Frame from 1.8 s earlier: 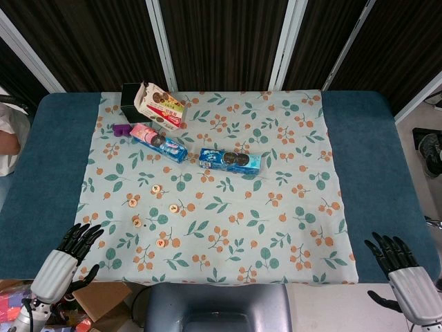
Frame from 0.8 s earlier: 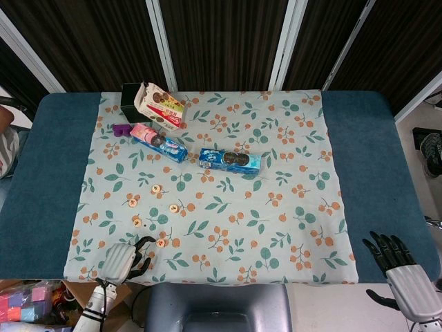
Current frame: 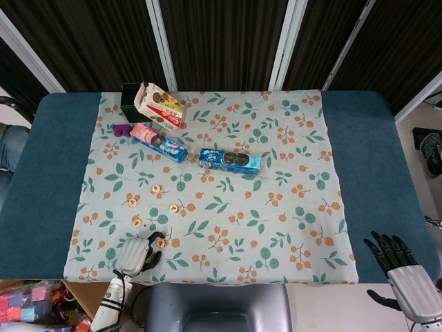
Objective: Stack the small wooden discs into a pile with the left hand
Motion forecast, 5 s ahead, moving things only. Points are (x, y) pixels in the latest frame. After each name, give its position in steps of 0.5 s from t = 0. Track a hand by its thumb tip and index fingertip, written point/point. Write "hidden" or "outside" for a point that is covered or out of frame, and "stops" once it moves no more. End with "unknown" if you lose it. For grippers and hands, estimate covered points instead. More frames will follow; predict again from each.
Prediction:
small wooden disc with red character: (160, 243) (160, 243) (160, 243) (157, 237) (145, 225) (139, 222) stops
left robot hand: (160, 252)/(164, 238) (160, 250)/(164, 238) (160, 249)/(164, 239) (157, 243)/(160, 233) (145, 230)/(148, 221) (140, 227)/(142, 217) (138, 227)/(140, 218) (138, 228)/(139, 219) (137, 228)/(139, 216) (137, 226)/(139, 210) (133, 219)/(136, 202)

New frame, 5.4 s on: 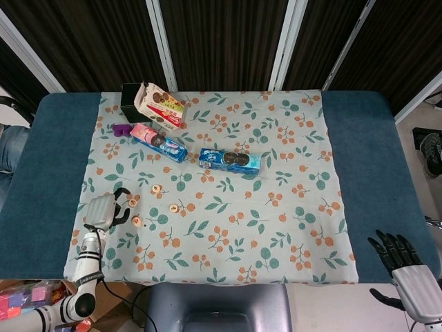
small wooden disc with dark character: (133, 203) (133, 203) (133, 202) (136, 201) (138, 210) (137, 221) (136, 220) (135, 220) (135, 220) hidden hidden
left robot hand: (128, 209)/(130, 194) (132, 207)/(133, 196) (133, 207)/(134, 198) (136, 206)/(136, 197) (138, 215)/(140, 206) (137, 226)/(139, 217) (136, 225)/(138, 216) (135, 226)/(138, 216) (135, 224)/(138, 214) (151, 221)/(154, 205) (170, 215)/(173, 200)

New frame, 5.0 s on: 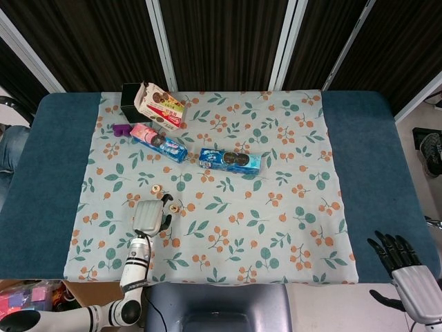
small wooden disc with dark character: (174, 208) (174, 208) (174, 208) (174, 208) (159, 212) (142, 216) (136, 218) (135, 219) (134, 219) (134, 219) hidden
left robot hand: (170, 215)/(173, 200) (172, 212)/(174, 201) (173, 213)/(175, 204) (174, 213)/(176, 204) (159, 216)/(161, 207) (143, 221)/(144, 212) (137, 223)/(139, 214) (135, 223)/(137, 214) (134, 223)/(137, 213) (142, 210)/(145, 198) (152, 197)/(153, 185)

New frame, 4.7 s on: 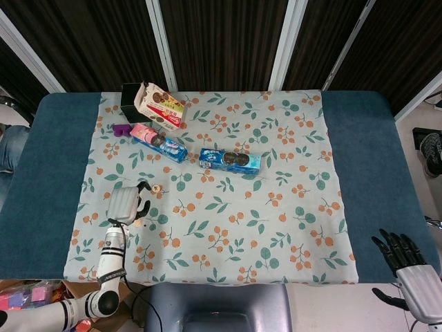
small wooden disc with dark character: (156, 189) (156, 189) (156, 188) (157, 189) (158, 189) (152, 197) (132, 213) (133, 218) stops
left robot hand: (148, 201)/(151, 190) (154, 195)/(155, 183) (156, 193)/(156, 182) (156, 193)/(156, 184) (158, 194)/(158, 184) (150, 202)/(152, 191) (130, 218)/(132, 208) (131, 223)/(133, 213) (132, 222)/(133, 212) (132, 222)/(134, 210) (131, 221)/(135, 204)

